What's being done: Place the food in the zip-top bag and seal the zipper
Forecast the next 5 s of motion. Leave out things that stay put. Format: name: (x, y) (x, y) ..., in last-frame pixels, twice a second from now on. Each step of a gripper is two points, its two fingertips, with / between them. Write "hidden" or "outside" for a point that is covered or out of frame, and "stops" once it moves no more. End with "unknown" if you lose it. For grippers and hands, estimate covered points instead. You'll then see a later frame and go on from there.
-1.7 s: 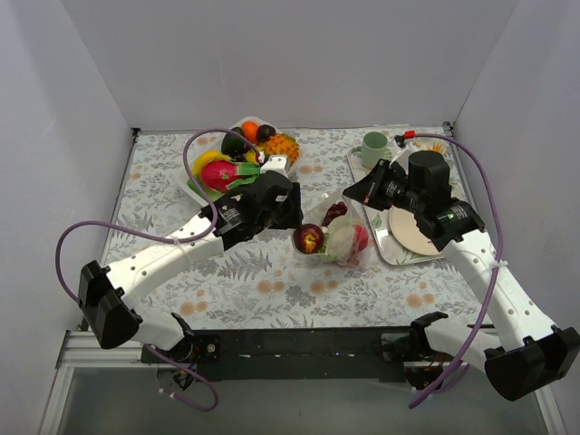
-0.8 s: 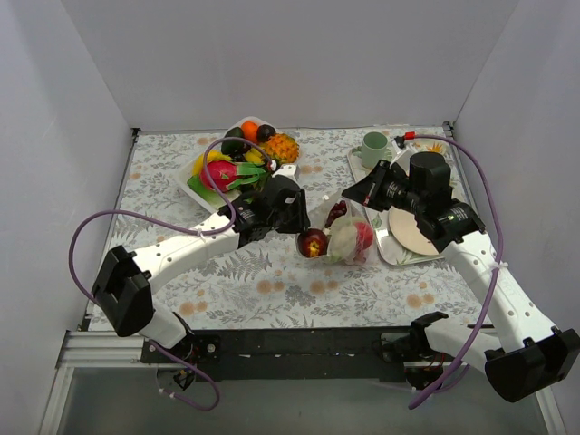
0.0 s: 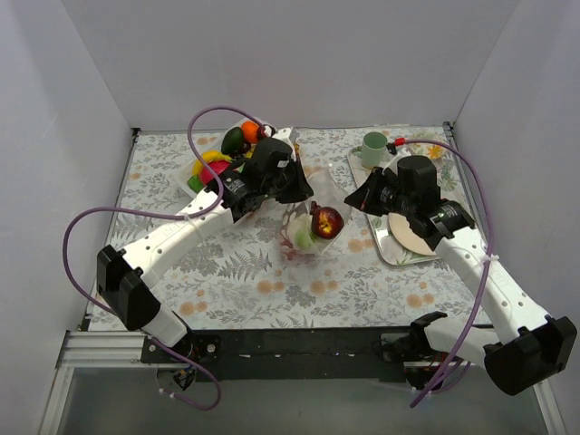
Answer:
clear zip-top bag: (314, 217) (320, 218) (326, 219) (318, 220) (310, 223) (310, 227) (316, 225) stops
dark red apple: (327, 222) (322, 217) (318, 212) (318, 208) (314, 205) (304, 213) (308, 211) stops
pale green cabbage: (303, 233) (317, 232) (331, 230) (322, 233) (315, 236) (320, 241) stops
robot's left gripper: (315, 193)/(315, 193) (312, 209)/(312, 209) (305, 204)/(305, 204) (306, 197)/(306, 197) (300, 204)/(300, 204) (303, 213)/(303, 213) (288, 186)/(302, 181) (229, 134)/(253, 125) (218, 128)/(242, 128) (227, 134)/(249, 137) (228, 135)/(244, 137)
robot's right gripper: (347, 199)/(347, 199) (345, 181)/(345, 181) (351, 174)/(351, 174) (322, 194)/(322, 194) (332, 181)/(332, 181) (325, 184)/(325, 184) (344, 187)/(344, 187) (346, 188)/(346, 188) (345, 190)/(345, 190) (344, 192)/(344, 192) (342, 193)/(342, 193)

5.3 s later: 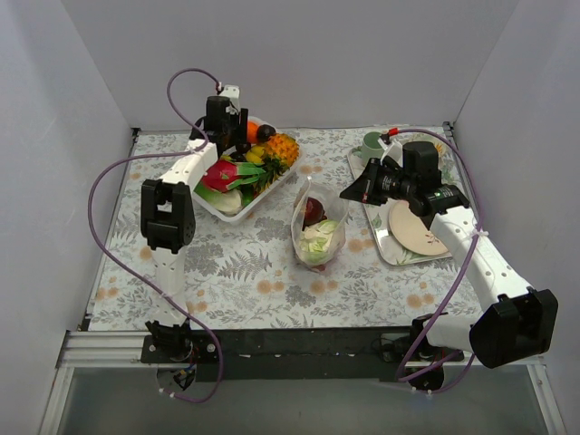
clear zip-top bag: (320, 223) (320, 223) (320, 223) (319, 224) (319, 226) (319, 227) (316, 227) (308, 230) stops
dark green avocado: (231, 137) (226, 116) (288, 137) (309, 186) (318, 217) (322, 225) (320, 228) (308, 229) (301, 227) stops
dark red apple: (312, 211) (312, 211) (312, 211) (312, 212) (312, 213) (311, 215) (309, 215) (301, 215) stops
robot's left gripper: (226, 129)/(243, 131) (223, 107)/(241, 108) (276, 130)/(292, 125) (307, 193)/(323, 188) (313, 208)/(329, 202) (310, 212)/(333, 204) (296, 190)/(313, 187) (263, 164)/(276, 155) (279, 194)/(286, 182) (286, 194)/(290, 188) (287, 196)/(290, 190)
robot's right gripper: (342, 193)/(342, 193) (342, 194)/(342, 194) (344, 193)/(344, 193) (344, 191)/(344, 191) (342, 191)/(342, 191) (341, 192)/(341, 192) (340, 191)/(340, 191) (322, 194)/(322, 194) (315, 200)/(315, 200) stops

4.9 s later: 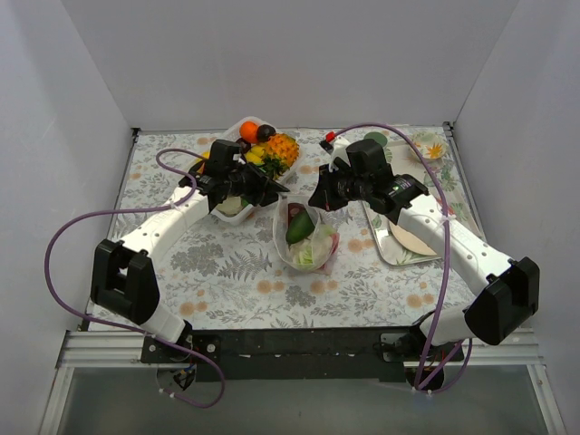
robot's left gripper: (287, 195)/(290, 191) (284, 194)/(287, 188) (288, 190)/(288, 190) (287, 191)/(287, 191) (287, 188)/(287, 188) (287, 188)/(287, 188) (287, 187)/(287, 187) (287, 187)/(287, 187) (287, 187)/(287, 187) (289, 188)/(289, 188) (284, 183)/(284, 183)
robot's right gripper: (311, 201)/(311, 201) (312, 201)/(312, 201) (313, 200)/(313, 200) (287, 195)/(300, 186) (276, 195)/(285, 187) (275, 194)/(285, 185) (276, 197)/(285, 189) (275, 193)/(283, 187) (279, 190)/(281, 188) (283, 194)/(286, 192) (285, 197)/(288, 195)

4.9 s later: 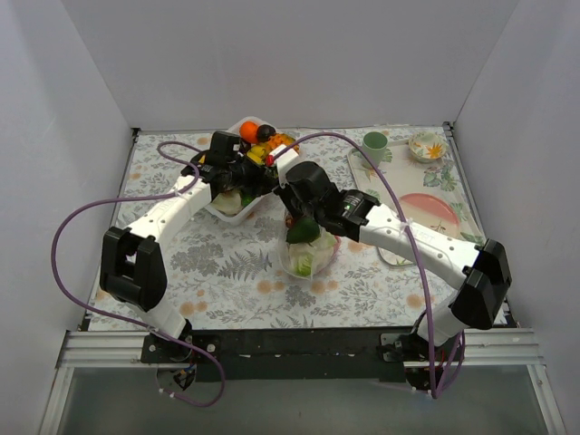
robot's left gripper: (285, 184)/(285, 184) (277, 188)/(282, 175) (270, 191)/(275, 178) (266, 200)/(270, 189) (273, 204)/(277, 194) (278, 199)/(279, 197) (279, 199)/(281, 194) (279, 202)/(284, 191) (284, 197)/(284, 197) stops
robot's right gripper: (285, 197)/(288, 195) (281, 204)/(284, 201) (275, 209)/(277, 206) (275, 207)/(277, 204) (274, 207)/(276, 204) (276, 204)/(278, 201) (279, 201)/(281, 198) stops

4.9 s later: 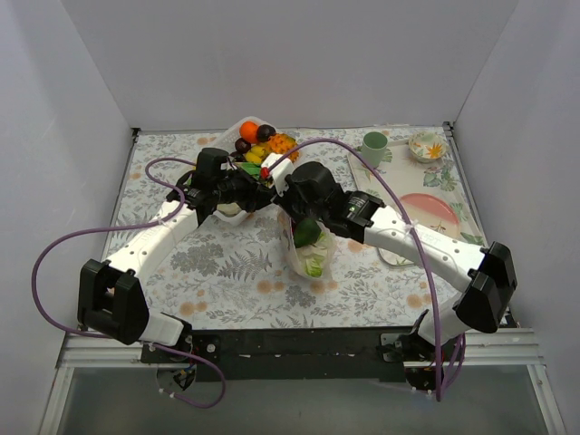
clear zip-top bag: (306, 242) (307, 241) (309, 242) (314, 247) (316, 253) (316, 255) (319, 263) (324, 268) stops
dark green avocado: (306, 232) (308, 231) (313, 230) (319, 235) (322, 241) (322, 243) (322, 250) (326, 256) stops
dark red apple: (292, 222) (292, 221) (292, 220) (295, 228) (294, 237) (294, 239) (295, 246) (298, 252) stops
pale green cabbage: (314, 257) (314, 255) (317, 253) (325, 257) (326, 263) (327, 266) (327, 275) (330, 282) stops
robot's left gripper: (282, 196)/(282, 196) (280, 195)/(280, 195) (279, 192)/(279, 192) (268, 176)/(268, 175) (266, 181)/(280, 188) (275, 191)/(282, 216) (293, 215)/(297, 244) (293, 217)/(297, 242) (298, 231)/(299, 238) (301, 235)/(301, 235) (304, 230)/(304, 230)
robot's right gripper: (281, 202)/(283, 199) (285, 204)/(287, 201) (293, 212)/(296, 209) (305, 223)/(307, 221) (302, 228)/(305, 226) (303, 231)/(305, 228) (305, 232)/(307, 230) (309, 240)/(311, 238) (310, 242)/(312, 239) (303, 240)/(314, 229) (306, 234)/(316, 223)

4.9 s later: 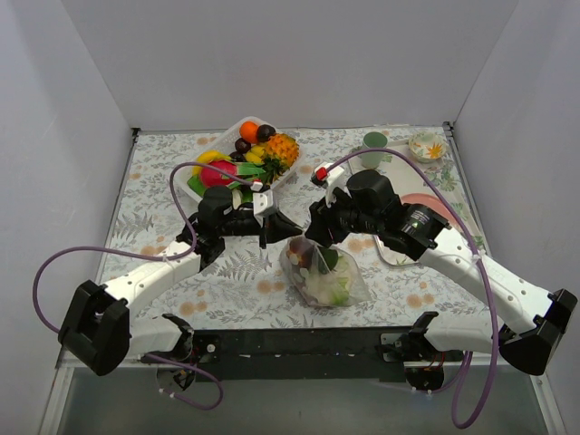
clear zip-top bag: (324, 270) (323, 263) (322, 258) (322, 256) (320, 251) (316, 242) (310, 234) (317, 228) (324, 223) (330, 218) (317, 225)
dark green avocado: (326, 259) (328, 250) (328, 244) (328, 242) (324, 237) (316, 229) (310, 220) (318, 213) (325, 205) (333, 198) hidden
dark red apple: (300, 253) (301, 245) (301, 240) (301, 237) (299, 233) (294, 226) (289, 219) (297, 214) (305, 209) (310, 204) (296, 209)
pale green cabbage: (330, 285) (328, 278) (327, 273) (326, 270) (326, 264) (324, 253) (318, 247) (324, 240) (331, 234) (335, 229) (314, 241)
robot's left gripper: (302, 232)/(302, 232) (307, 221)/(307, 221) (309, 215)/(309, 215) (308, 214)/(308, 214) (305, 209)/(305, 209) (297, 200)/(297, 200) (289, 192)/(289, 192) (284, 190)/(284, 190) (291, 186)/(291, 186) (304, 171)/(310, 170) (272, 165)/(297, 161)
robot's right gripper: (305, 234)/(316, 223) (310, 231)/(316, 225) (311, 220)/(318, 215) (309, 219)/(315, 214) (311, 216)/(314, 214) (312, 218)/(315, 216) (326, 229)/(328, 228) (342, 238)/(345, 237) (352, 234)/(355, 232) (351, 214)/(354, 213) (297, 240)/(317, 230)

